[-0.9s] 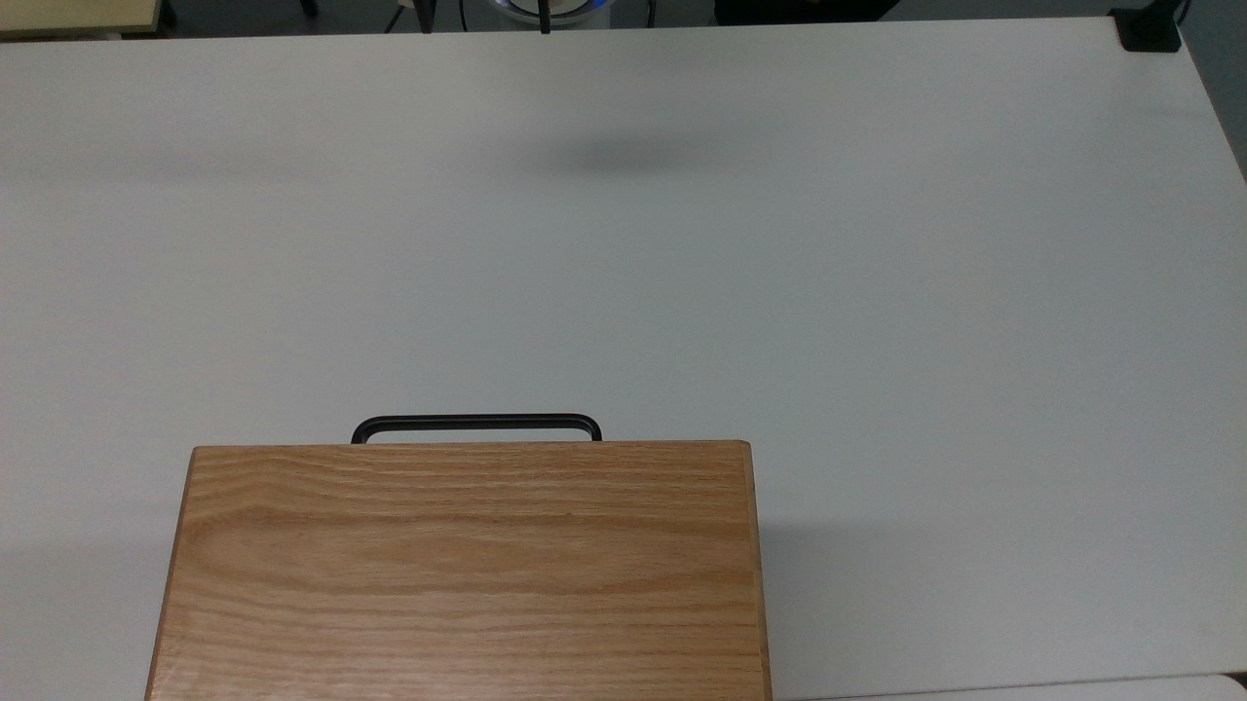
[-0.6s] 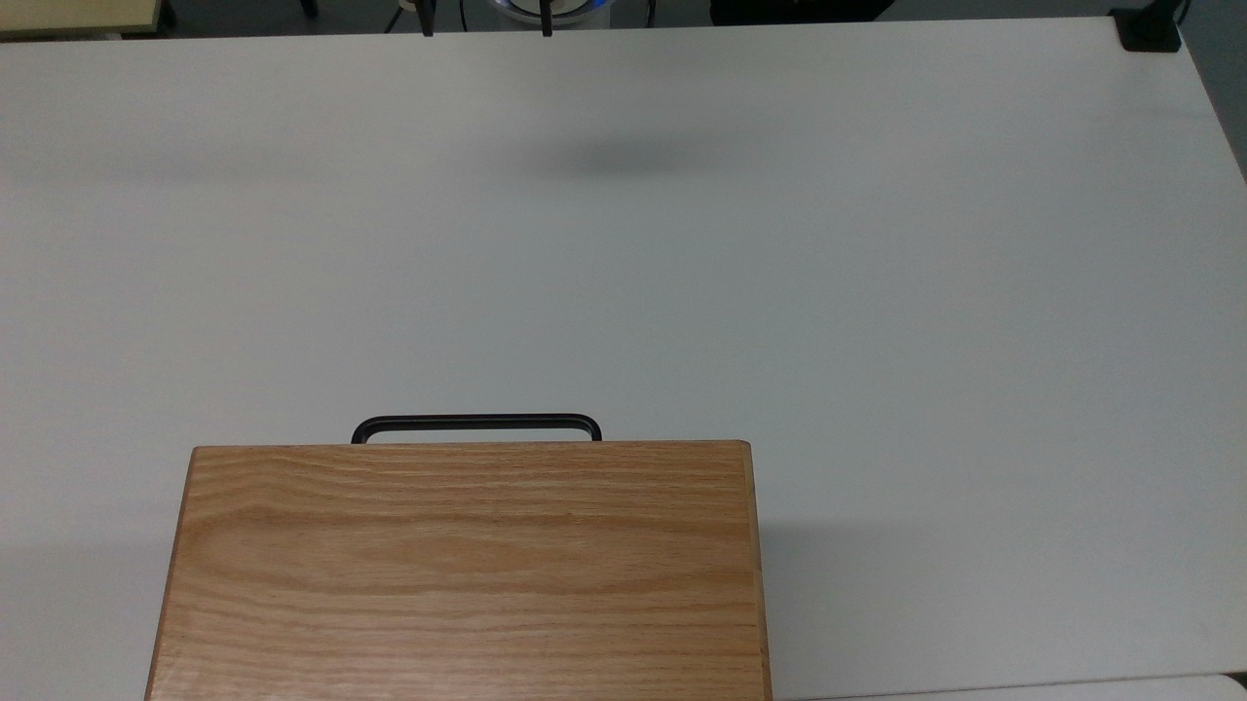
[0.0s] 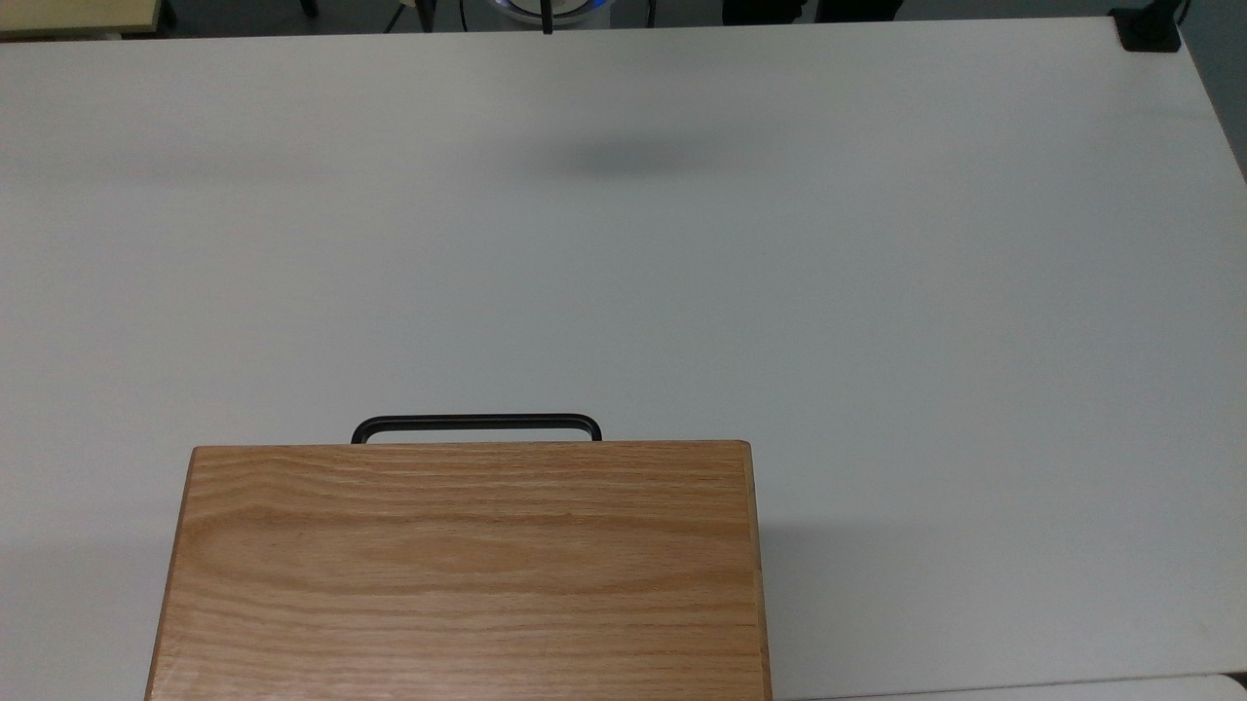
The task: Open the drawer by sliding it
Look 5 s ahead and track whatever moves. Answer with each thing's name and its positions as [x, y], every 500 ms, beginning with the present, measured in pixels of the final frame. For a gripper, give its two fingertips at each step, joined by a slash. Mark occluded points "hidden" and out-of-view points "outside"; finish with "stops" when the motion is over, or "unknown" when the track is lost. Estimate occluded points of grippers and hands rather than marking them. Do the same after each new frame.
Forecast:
wooden drawer with black handle: [473, 578] [473, 578] [473, 578] [473, 578] [473, 578] [473, 578] [473, 578] [473, 567] [479, 461] [483, 381] [485, 365]
gripper: [433, 26]/[541, 27] [438, 10]/[536, 41] [481, 78]/[533, 141] [483, 232]/[493, 292] [487, 350]/[475, 391] [502, 406]/[489, 429] [490, 431]/[483, 444] [489, 431]/[485, 438] [494, 337]/[491, 343] [499, 244]/[496, 248] [485, 217]/[475, 232]

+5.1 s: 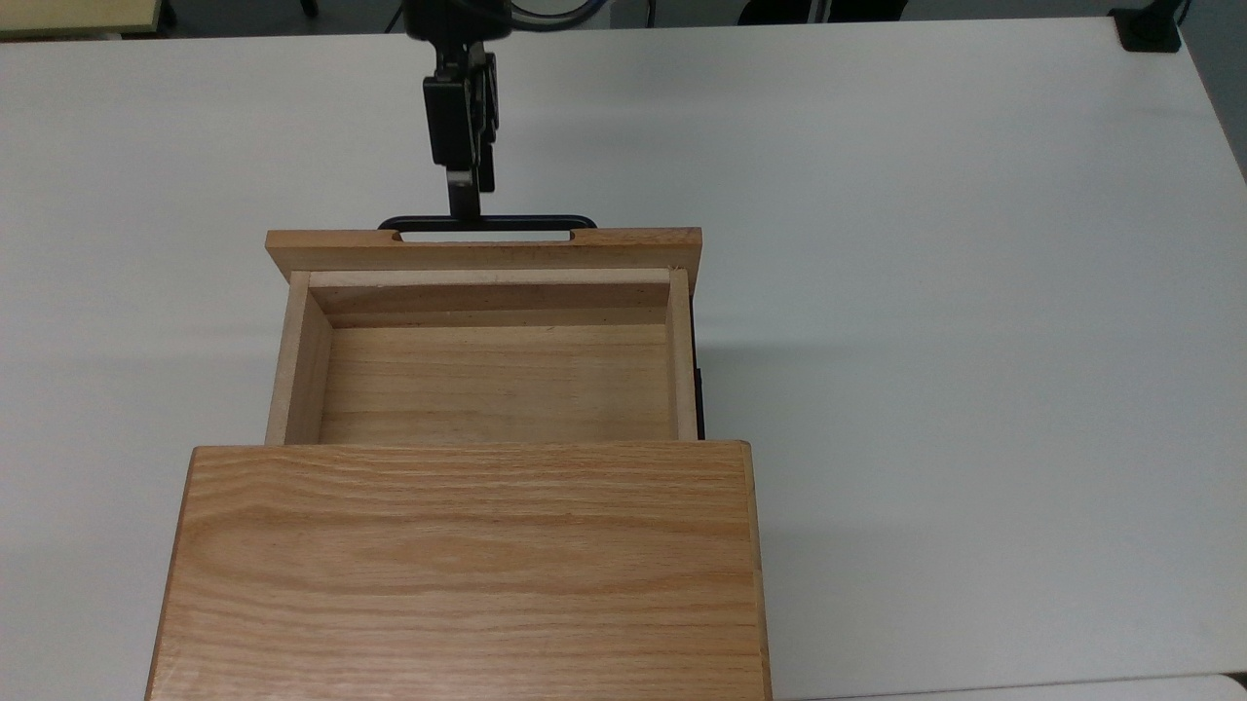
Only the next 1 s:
gripper: [482, 193]/[467, 215] [466, 64]/[469, 112] outside/[593, 21]

